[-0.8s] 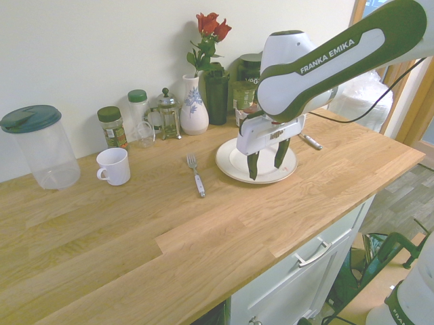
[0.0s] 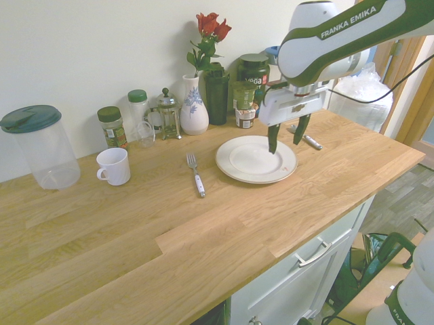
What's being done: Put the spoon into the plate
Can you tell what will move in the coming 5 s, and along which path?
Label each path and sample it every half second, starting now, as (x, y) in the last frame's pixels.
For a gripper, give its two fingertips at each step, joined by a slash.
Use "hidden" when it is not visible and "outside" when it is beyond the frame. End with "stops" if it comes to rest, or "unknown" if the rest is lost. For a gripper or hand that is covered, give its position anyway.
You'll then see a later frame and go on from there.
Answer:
white-handled metal spoon: (304, 137) (304, 137) (304, 137) (305, 137) (305, 137) (305, 137) (304, 134) (295, 117) (275, 133) (266, 144) (264, 150)
robot gripper: (273, 153)/(296, 144) (286, 150)/(307, 142) (299, 148)/(318, 141) (307, 146)/(324, 140) (308, 146)/(321, 141) (309, 145)/(317, 142) (309, 142)/(314, 140) (301, 125)/(306, 122) (283, 142)/(288, 139) (275, 152)/(280, 149) (271, 156)/(277, 153)

